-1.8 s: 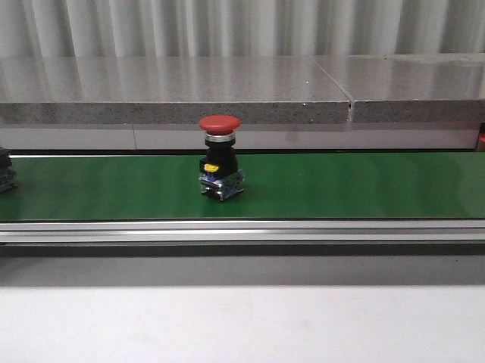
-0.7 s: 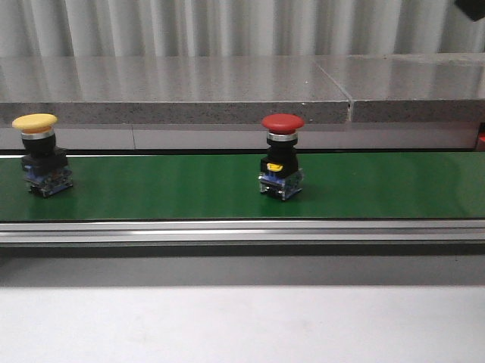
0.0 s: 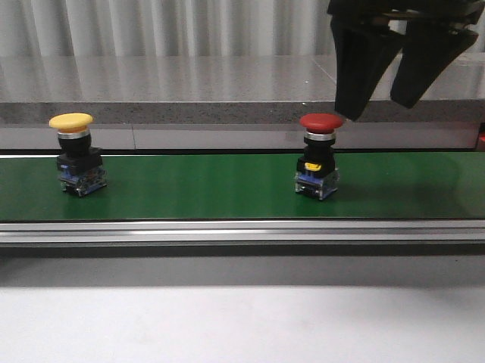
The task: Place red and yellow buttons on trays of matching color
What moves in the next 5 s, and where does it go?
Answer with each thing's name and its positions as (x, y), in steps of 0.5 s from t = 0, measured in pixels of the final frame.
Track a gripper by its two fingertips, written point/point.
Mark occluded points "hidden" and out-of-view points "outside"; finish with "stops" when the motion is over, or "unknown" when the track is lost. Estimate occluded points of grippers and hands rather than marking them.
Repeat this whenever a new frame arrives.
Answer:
red mushroom push button: (318, 156) (339, 155) (383, 124) (428, 82) hidden hidden hidden hidden hidden hidden hidden
yellow mushroom push button: (78, 154) (103, 154) (127, 154) (153, 154) (181, 153) (209, 153) (236, 153) (261, 153) (286, 153) (313, 152) (339, 152)
robot's right gripper: (366, 109)/(413, 103) (348, 136)/(388, 129) (356, 112)/(383, 108) outside outside outside outside outside outside outside outside

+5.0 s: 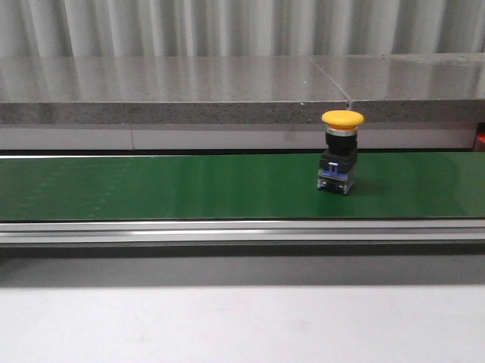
yellow mushroom push button: (339, 152) (370, 151) (398, 151) (426, 151) (441, 148) (474, 108) hidden hidden hidden hidden hidden
robot's right gripper: outside outside outside (461, 147)/outside (441, 133)/(473, 132) (459, 94)/outside outside outside stops

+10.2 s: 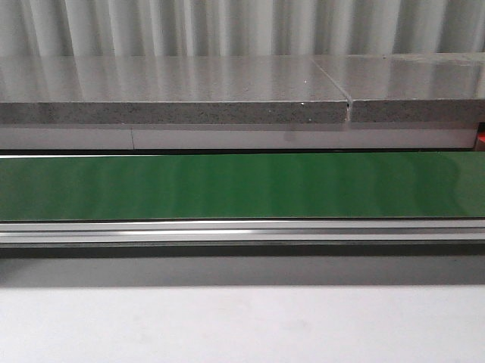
red mushroom push button: hidden hidden hidden hidden hidden hidden hidden (0, 154) (4, 153) (22, 152) (49, 152)

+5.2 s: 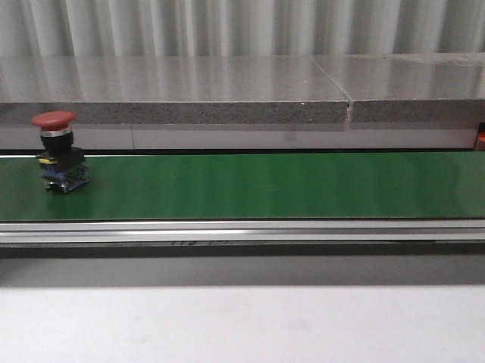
red mushroom push button: (61, 152) (90, 151) (117, 151) (143, 151) (168, 151) (197, 150) (224, 150) (250, 150) (277, 150) (304, 149) (331, 149)
yellow mushroom push button: hidden hidden hidden hidden hidden hidden (0, 153) (9, 152) (33, 152) (59, 151) (85, 151)
robot's right gripper: outside outside outside outside outside outside outside outside outside outside (380, 65)/(430, 57)

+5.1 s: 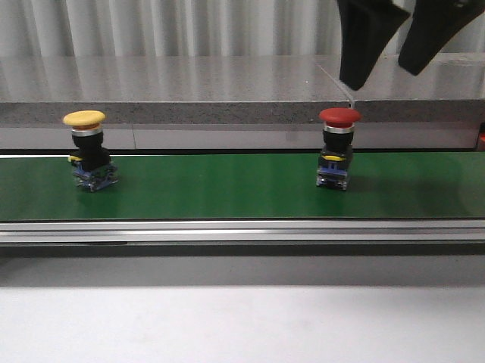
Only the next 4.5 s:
red mushroom push button: (336, 149) (364, 147) (373, 133) hidden hidden hidden hidden hidden hidden hidden
yellow mushroom push button: (90, 150) (117, 150) (144, 150) (171, 150) (197, 150) (226, 150) (255, 149) (282, 149) (306, 148) (333, 148)
robot's right gripper: (370, 79)/(419, 70) (354, 135)/(396, 124) (370, 122)/(399, 116) outside outside stops

